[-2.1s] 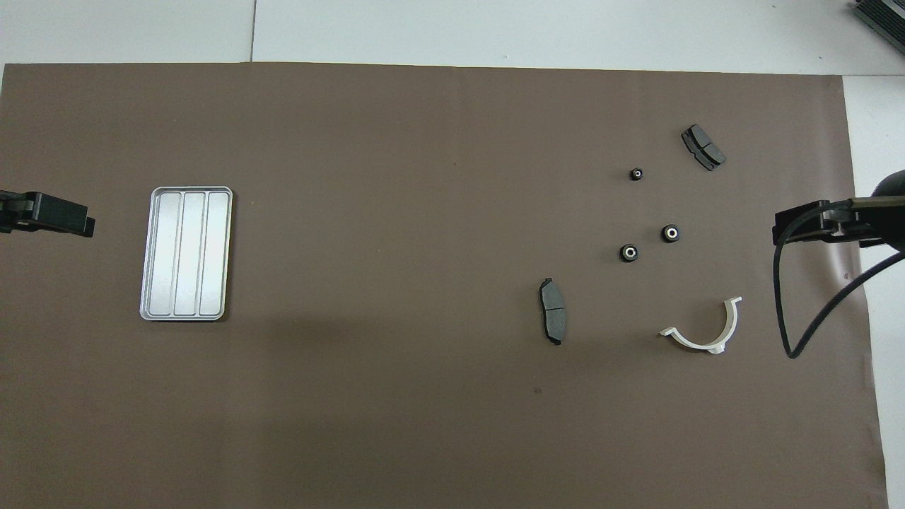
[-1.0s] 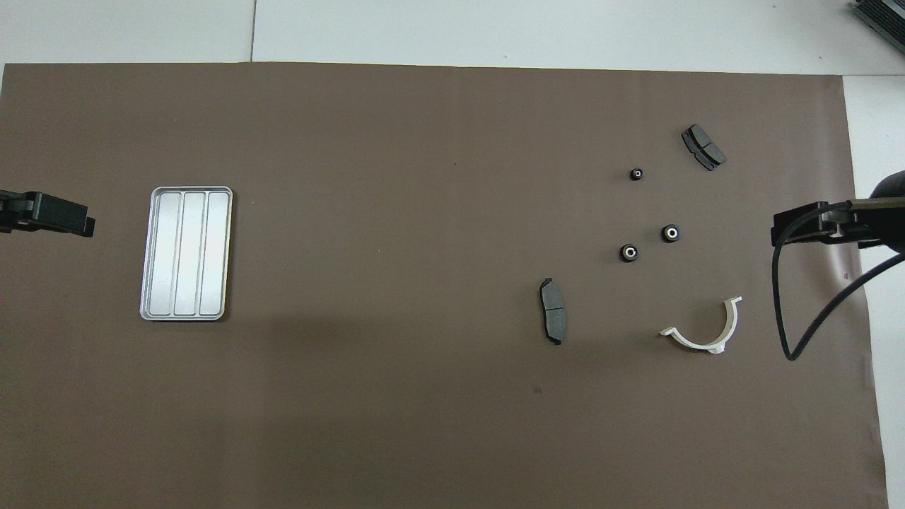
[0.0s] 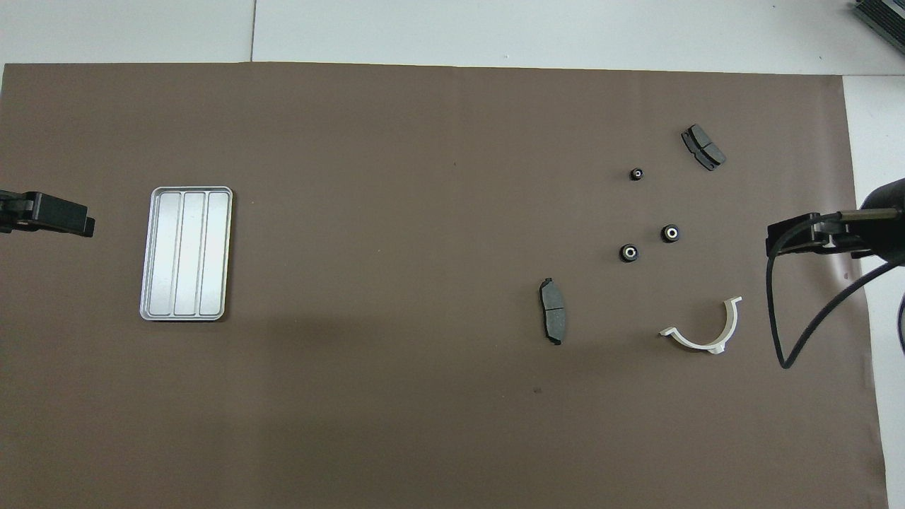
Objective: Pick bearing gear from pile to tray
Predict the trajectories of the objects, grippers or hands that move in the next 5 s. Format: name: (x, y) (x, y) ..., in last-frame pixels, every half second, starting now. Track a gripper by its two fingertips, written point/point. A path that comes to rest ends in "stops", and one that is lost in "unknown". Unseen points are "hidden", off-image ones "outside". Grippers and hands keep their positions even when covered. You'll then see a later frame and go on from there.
robot's right gripper: (850, 245)/(770, 245) (770, 221)/(708, 227) (719, 213)/(669, 221) (701, 227)/(654, 235) (703, 237)/(658, 247) (697, 236)/(659, 245) (687, 232)/(659, 240) (680, 233)/(663, 237) (630, 205)/(610, 207) (484, 226)/(464, 225) (403, 237)/(385, 234)

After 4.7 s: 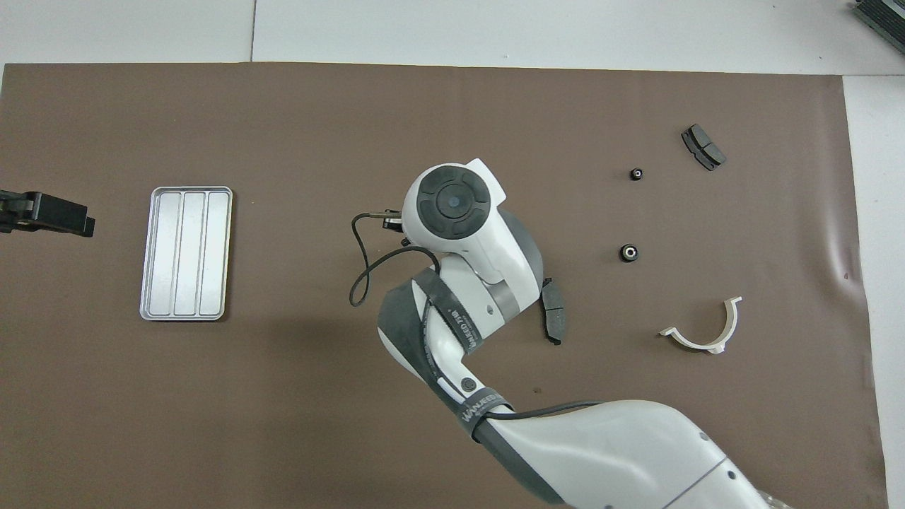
black bearing gear: hidden hidden hidden (402, 245) (402, 245) (402, 245) (402, 245) hidden hidden (324, 215) (232, 207)
robot's left gripper: (84, 226)/(6, 223) (85, 226)/(7, 223) (86, 226)/(7, 222) (178, 219)/(105, 211) (331, 211)/(270, 207) (392, 219)/(338, 216) (414, 226)/(372, 224) (416, 238)/(378, 236) (405, 236)/(387, 236) (352, 211)/(334, 213) (239, 195)/(220, 198)
robot's right gripper: (428, 232)/(409, 230) (409, 243)/(391, 240) (426, 241)/(393, 236) (548, 195)/(492, 193) (643, 219)/(593, 232) (665, 237)/(619, 252) (654, 245)/(616, 259) (644, 253)/(622, 261) (641, 254)/(624, 259) (632, 235)/(614, 238) (522, 231)/(502, 230)

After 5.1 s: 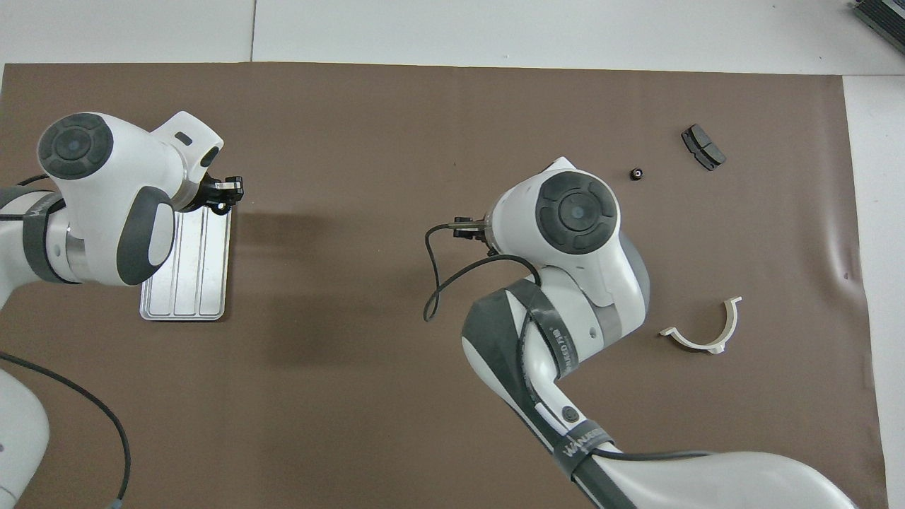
black bearing gear: (221, 206) (210, 209) (204, 212) (204, 213) hidden (204, 213) (204, 213) (204, 213) (204, 213) (204, 213) hidden
black bearing gear: hidden hidden hidden (406, 250) (406, 250) (406, 250) hidden hidden hidden hidden (213, 263)
robot's left gripper: (231, 197)/(212, 199) (208, 196)/(189, 198) (209, 204)/(190, 205) (219, 193)/(169, 195) (295, 194)/(240, 193) (393, 223)/(341, 223) (424, 231)/(374, 230) (425, 242)/(380, 240) (414, 249)/(397, 249) (367, 244)/(347, 246) (250, 249)/(230, 252)
robot's right gripper: (507, 233)/(487, 232) (414, 253)/(396, 250) (423, 254)/(393, 250) (505, 205)/(453, 200) (621, 171)/(569, 179) (666, 168)/(620, 184) (654, 173)/(625, 184) (649, 174)/(628, 183) (643, 174)/(632, 179) (641, 173)/(630, 177) (569, 179)/(556, 180)

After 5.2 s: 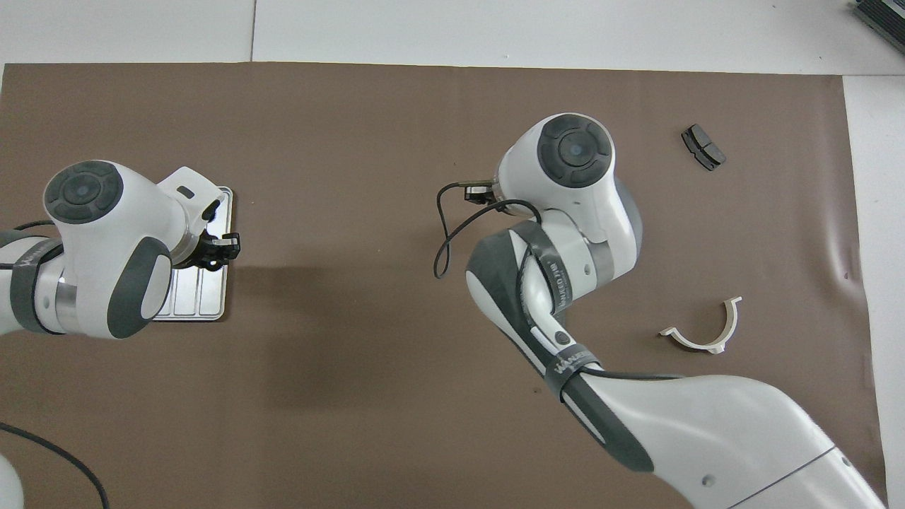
black bearing gear: (213, 263) (168, 268) (171, 278) (174, 280) (174, 280) hidden hidden (174, 280) (174, 280) (174, 280) hidden
robot's left gripper: (225, 256)/(204, 259) (174, 259)/(155, 265) (173, 272)/(154, 278) (181, 263)/(140, 274) (226, 230)/(170, 236) (332, 231)/(277, 230) (408, 234)/(363, 233) (422, 226)/(387, 225) (430, 234)/(396, 233) (421, 240)/(409, 240) (379, 236)/(366, 237)
robot's right gripper: (513, 198)/(500, 197) (425, 243)/(413, 242) (438, 241)/(409, 237) (545, 179)/(492, 171) (674, 164)/(612, 154) (806, 188)/(734, 177) (868, 237)/(794, 225) (877, 256)/(799, 246) (865, 250)/(787, 243) stops

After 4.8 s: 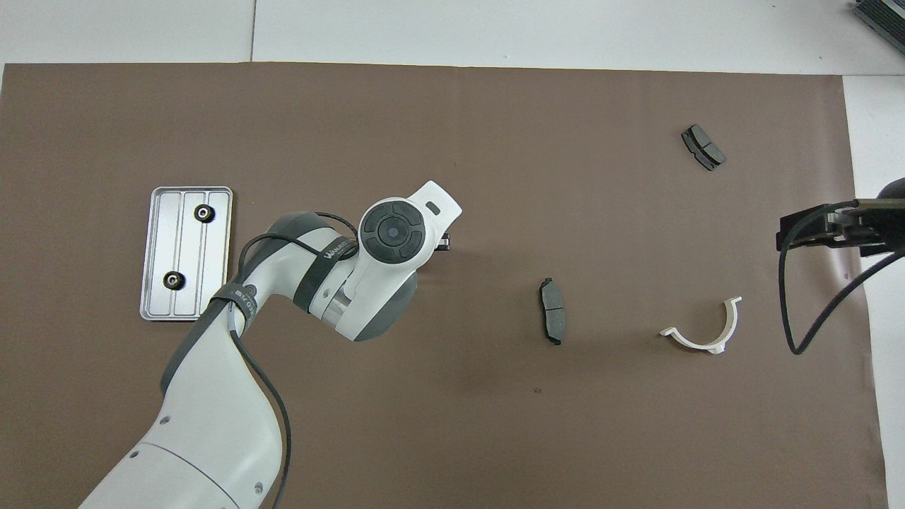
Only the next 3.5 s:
robot's left gripper: (407, 243)/(395, 243) (314, 240)/(300, 241) (229, 251)/(216, 252) (203, 258)/(189, 258) (211, 263)/(185, 264) (209, 255)/(154, 253) (158, 218)/(88, 214) (116, 208)/(36, 206)

